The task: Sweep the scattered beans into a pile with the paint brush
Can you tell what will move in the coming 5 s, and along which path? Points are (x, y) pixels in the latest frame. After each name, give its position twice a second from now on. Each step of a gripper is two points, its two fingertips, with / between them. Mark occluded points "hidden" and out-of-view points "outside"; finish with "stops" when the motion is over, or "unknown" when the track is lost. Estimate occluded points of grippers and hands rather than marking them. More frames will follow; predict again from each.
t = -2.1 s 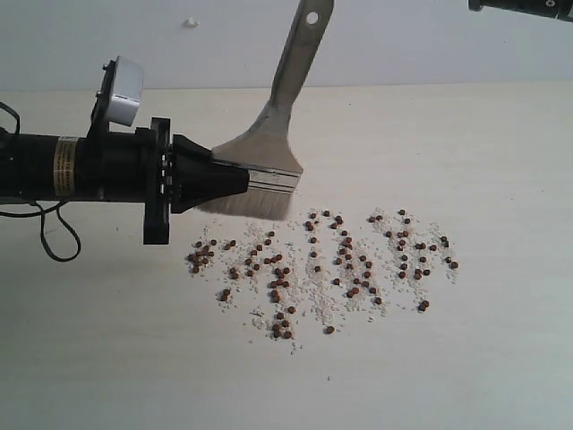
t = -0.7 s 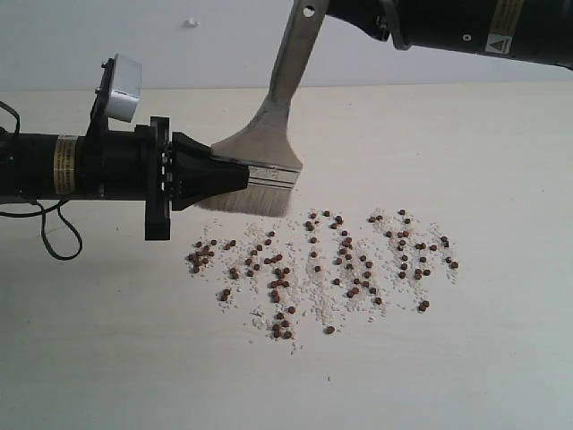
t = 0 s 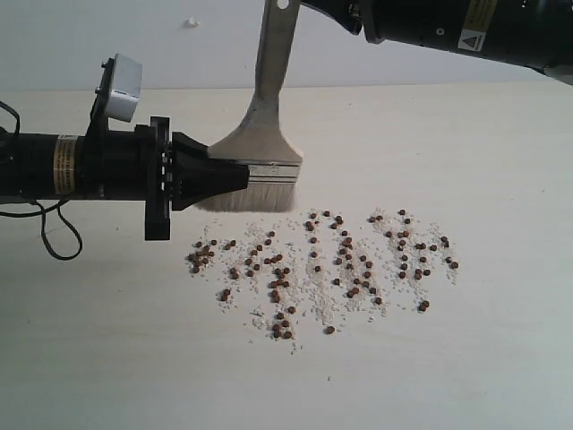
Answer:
wooden paint brush: (259, 125) (257, 125) (255, 125) (249, 124) (232, 123) (234, 126) (235, 128) (235, 128) (235, 130) stops
robot's left gripper: (252, 167)/(254, 177) (252, 167)/(254, 177) (252, 168)/(254, 178) (249, 167)/(251, 176) (233, 164)/(235, 174) (233, 169)/(235, 179) (233, 171)/(235, 180) (233, 171)/(235, 180) (233, 172)/(235, 182) (233, 173)/(235, 182) (231, 162)/(237, 195)
robot's right gripper: outside outside outside outside (308, 52)/(319, 36) (261, 43)/(276, 19) (238, 53)/(251, 36) (192, 39)/(206, 21) (189, 49)/(204, 33) (194, 38)/(198, 34) (195, 33)/(198, 30)

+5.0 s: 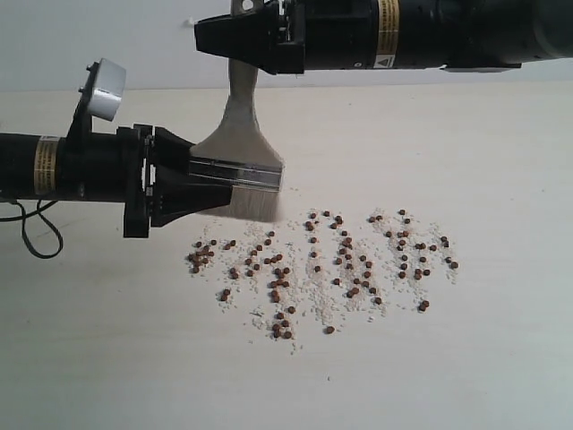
wooden paint brush: (239, 131) (297, 101) (383, 132) (412, 139) (409, 147) (419, 152) (354, 157) (269, 162) (232, 174) (196, 217) (236, 233)
robot's left gripper: (231, 162)/(237, 195) (191, 150)/(196, 166) (150, 118)/(150, 118) outside outside stops
robot's right gripper: (195, 33)/(198, 30) outside (381, 11)/(389, 12) outside/(440, 1) (448, 8)/(455, 12) (448, 46)/(456, 48) (345, 46)/(355, 47) (261, 54)/(272, 55) (233, 51)/(243, 54) (203, 124)/(212, 127) (268, 134)/(278, 134)

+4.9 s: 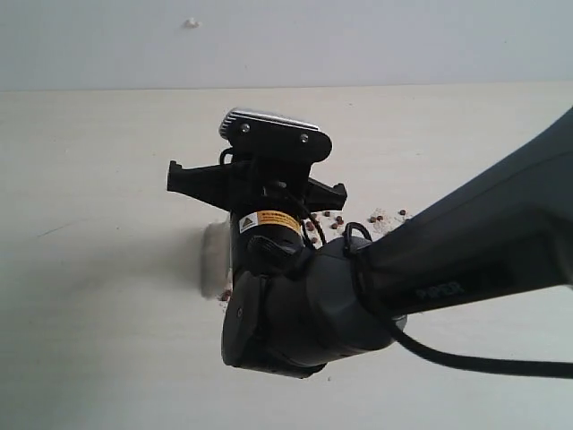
wooden paint brush: (228, 233) (268, 231) (277, 208) (271, 196) (262, 189) (260, 182) (269, 176) (277, 169) (251, 184) (228, 244) (240, 272)
brown beans and white grains: (326, 269) (336, 270) hidden hidden hidden (345, 271) (346, 271) (347, 271) (347, 271) (347, 271) (352, 270)
robot's right gripper: (251, 141)/(260, 142) (287, 134)/(296, 134) (289, 94)/(299, 94) (278, 62)/(286, 67) (242, 102)/(250, 106) (317, 99)/(325, 101) (351, 110)/(359, 111) (339, 89)/(347, 91) (297, 68)/(306, 70) (176, 110)/(188, 110) (242, 182)/(251, 182)

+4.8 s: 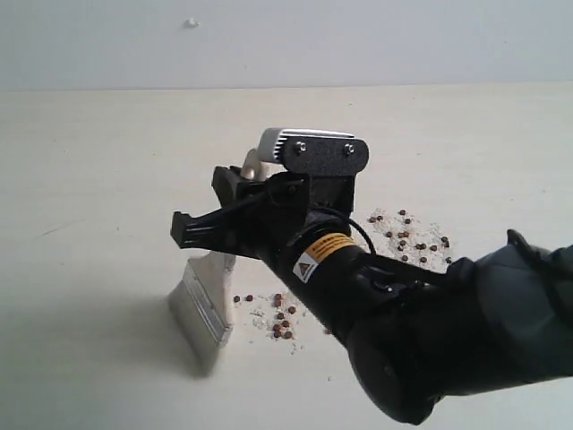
wooden paint brush: (215, 279) (277, 260) (323, 237) (314, 212) (326, 217) (338, 222) (330, 198) (323, 194) (318, 268) (316, 329) (340, 288)
brown beans and white grains: (347, 271) (360, 269) (370, 268) (373, 268) (375, 267) (378, 267) stops
robot's right gripper: (217, 177)/(226, 177) (284, 165)/(293, 163) (304, 151)/(314, 148) (305, 108)/(315, 107) (338, 128)/(347, 131) (366, 128)/(375, 130) (373, 125)/(382, 126) (330, 82)/(340, 83) (304, 173)/(313, 171) (284, 232)/(292, 227) (321, 198)/(330, 192)

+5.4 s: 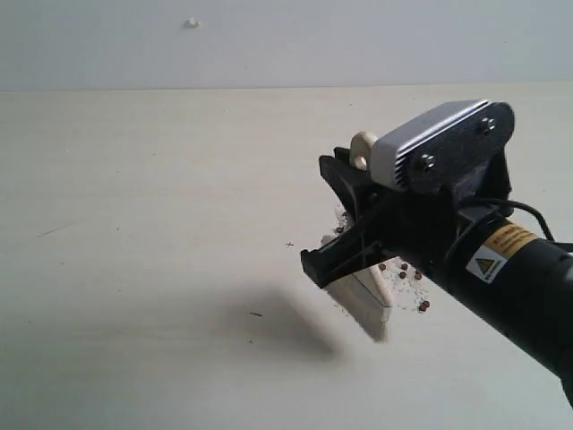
wooden paint brush: (358, 254) (494, 201) (521, 236) (458, 225) (395, 213) (429, 211) (483, 245) (435, 246) (424, 217) (449, 160) (395, 171)
brown beans and white grains: (383, 263) (383, 263) (383, 263) (372, 264) (362, 265) (362, 265) (362, 265) (356, 264) stops
robot's right gripper: (321, 164)/(330, 159) (507, 84)/(520, 83) (523, 124)/(535, 123) (438, 126)/(448, 127) (395, 124)/(404, 124) (439, 100)/(449, 101) (483, 145)/(494, 145) (414, 162)/(422, 163) (426, 129)/(435, 129) (454, 63)/(464, 62) (376, 87)/(384, 86)

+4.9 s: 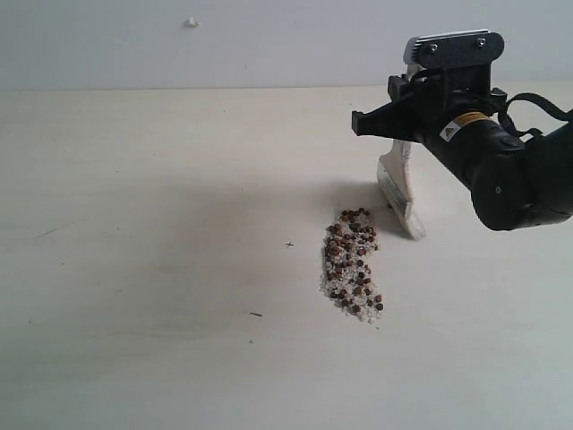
wooden paint brush: (403, 169) (372, 175) (376, 169) (400, 140) (375, 131) (359, 141) (343, 152) (347, 169) (347, 171) (353, 167) (360, 163)
robot's right gripper: (386, 86)/(394, 84) (353, 97)/(360, 96) (357, 81)/(365, 79) (384, 55)/(390, 51) (342, 60)/(344, 56) (321, 56)/(323, 52) (301, 89)/(302, 86) (304, 111)/(305, 109) (304, 113)/(306, 112) (304, 83)/(305, 80) (314, 99)/(315, 97)

